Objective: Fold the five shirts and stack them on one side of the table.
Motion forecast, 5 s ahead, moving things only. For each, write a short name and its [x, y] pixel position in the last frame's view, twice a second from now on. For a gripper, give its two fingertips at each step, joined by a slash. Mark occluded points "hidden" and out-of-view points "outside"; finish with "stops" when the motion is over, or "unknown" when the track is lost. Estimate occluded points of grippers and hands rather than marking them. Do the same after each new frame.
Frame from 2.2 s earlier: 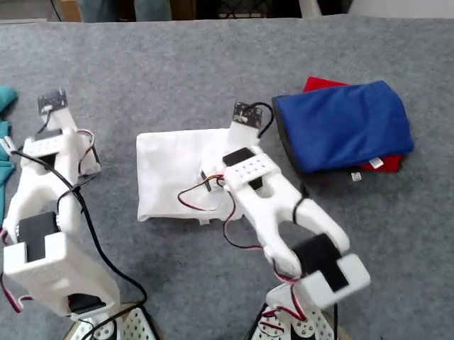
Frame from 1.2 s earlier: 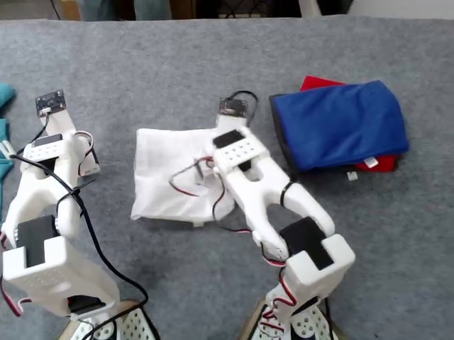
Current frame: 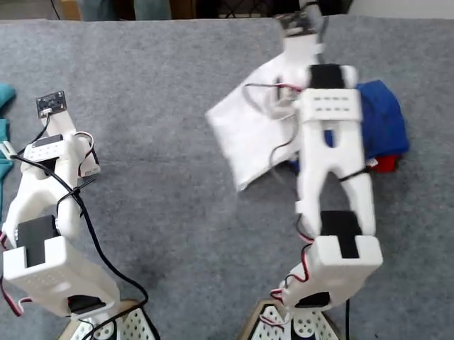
white folded shirt: [268, 117] [330, 113] [328, 122] stops
teal printed shirt: [3, 147] [3, 147] [3, 147] [3, 147] [37, 165] [72, 183] [100, 197] [102, 197] stops
left gripper: [93, 169]/[86, 171] [93, 169]/[86, 171] [92, 169]/[85, 172] outside outside outside [157, 191]/[150, 200] [18, 194]/[0, 209] [13, 228]/[0, 241] [15, 226]/[5, 239] [48, 184]/[20, 205]
right gripper: [304, 101]/[309, 101] [379, 103]/[385, 104] [378, 115]/[386, 117] [370, 112]/[390, 117] [361, 109]/[383, 114] [352, 105]/[375, 110] [316, 114]/[340, 115] [192, 171]/[214, 157] [160, 213]/[179, 204] [199, 194]/[209, 190] [218, 170]/[237, 163]

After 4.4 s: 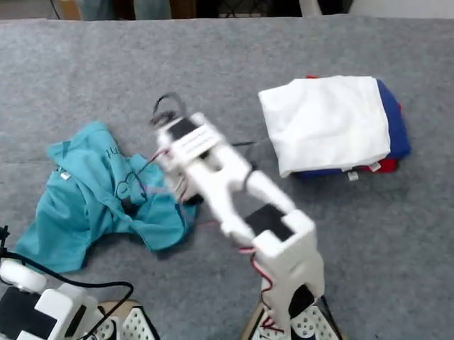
teal printed shirt: [104, 198] [104, 198] [104, 198] [104, 198] [104, 198] [104, 198] [104, 197] [107, 190] [121, 161] [174, 114] [121, 138]
left gripper: [6, 237]/[0, 248] [53, 182]/[25, 202] [26, 193]/[2, 220] [24, 201]/[2, 226] [24, 204]/[1, 228] [24, 204]/[1, 228] [24, 205]/[1, 228] [36, 206]/[10, 227] [78, 213]/[44, 223] [89, 221]/[51, 233] [85, 216]/[48, 232]
right gripper: [192, 202]/[199, 198] [231, 164]/[248, 157] [167, 197]/[193, 186] [174, 207]/[196, 197] [180, 211]/[197, 203] [185, 211]/[197, 205] [190, 208]/[197, 203] [189, 174]/[195, 171] [178, 87]/[184, 85] [168, 46]/[175, 42] [78, 7]/[88, 6]

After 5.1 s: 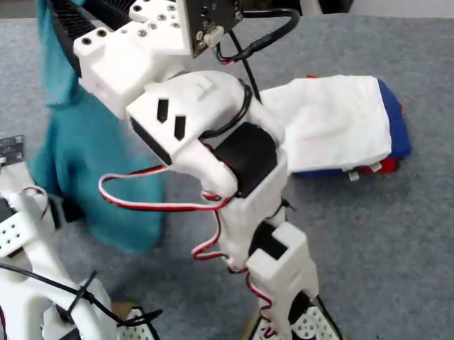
teal printed shirt: [96, 152] [99, 177] [122, 165] [121, 169] [121, 169] [121, 169] [121, 169] [121, 169] [121, 169] [118, 157] [108, 97]
left gripper: [83, 213]/[46, 230] [32, 211]/[7, 237] [51, 189]/[21, 212] [66, 147]/[39, 166] [75, 143]/[46, 170] [79, 154]/[51, 174] [62, 153]/[42, 174] [58, 150]/[39, 174] [59, 150]/[43, 172] [50, 159]/[44, 169] outside
right gripper: [50, 0]/[60, 0] [96, 51]/[102, 47] [208, 101]/[214, 100] [213, 113]/[219, 112] [213, 113]/[219, 112] [213, 113]/[219, 112] [213, 113]/[219, 112] [213, 113]/[219, 112] [213, 113]/[219, 112] [213, 113]/[219, 112] outside

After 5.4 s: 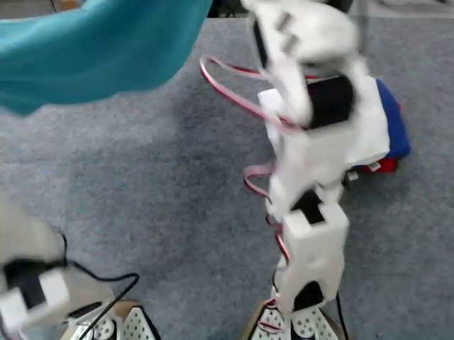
teal printed shirt: [99, 50] [114, 81] [129, 112] [143, 136] [153, 146] [158, 151] [162, 156] [159, 162] [157, 166] stops
left gripper: outside outside outside [34, 108]/[28, 111] [56, 134]/[50, 137] [64, 157]/[58, 161] [72, 181]/[67, 184] [74, 193]/[68, 196] [81, 212]/[75, 214] [79, 216]/[73, 218] [76, 221]/[70, 223]
right gripper: outside outside outside [181, 19]/[187, 16] [197, 50]/[203, 48] [208, 86]/[214, 84] [219, 122]/[224, 120] [230, 161]/[236, 160] [239, 193]/[245, 192] [241, 202]/[247, 200] [242, 200]/[248, 199]

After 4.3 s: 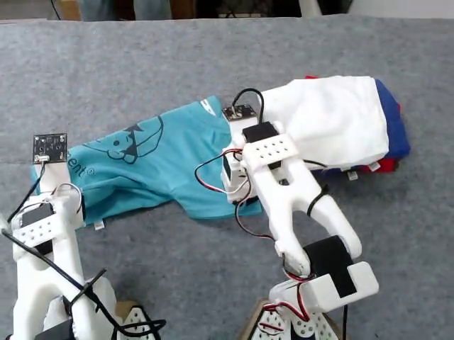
left gripper: [81, 214]/[75, 216] [77, 219]/[71, 221] [74, 223]/[68, 225] [67, 226]/[61, 228] [60, 211]/[45, 217] [56, 178]/[33, 189] [53, 166]/[31, 181] [45, 167]/[27, 186] [29, 156]/[11, 176] [63, 151]/[39, 174] [47, 160]/[31, 175]
right gripper: [241, 203]/[247, 201] [242, 200]/[247, 199] [243, 201]/[249, 200] [243, 202]/[249, 200] [239, 197]/[251, 194] [218, 150]/[237, 146] [200, 121]/[221, 115] [194, 119]/[214, 112] [196, 114]/[215, 108] [190, 96]/[211, 89] [199, 106]/[219, 101]

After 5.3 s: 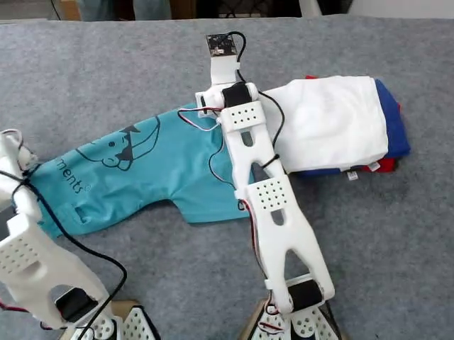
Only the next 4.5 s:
left gripper: [38, 165]/[27, 176] [7, 164]/[0, 176] [62, 197]/[48, 198] [62, 199]/[45, 205] [66, 202]/[48, 212] [73, 211]/[55, 220] [74, 209]/[57, 218] [75, 207]/[59, 217] [76, 209]/[62, 218] [73, 215]/[65, 220]
right gripper: [205, 112]/[223, 108] [209, 108]/[228, 104] [200, 101]/[220, 95] [202, 111]/[221, 105] [214, 124]/[233, 115] [234, 138]/[251, 126] [239, 151]/[256, 137] [245, 163]/[261, 147] [247, 169]/[262, 152] [247, 169]/[262, 152]

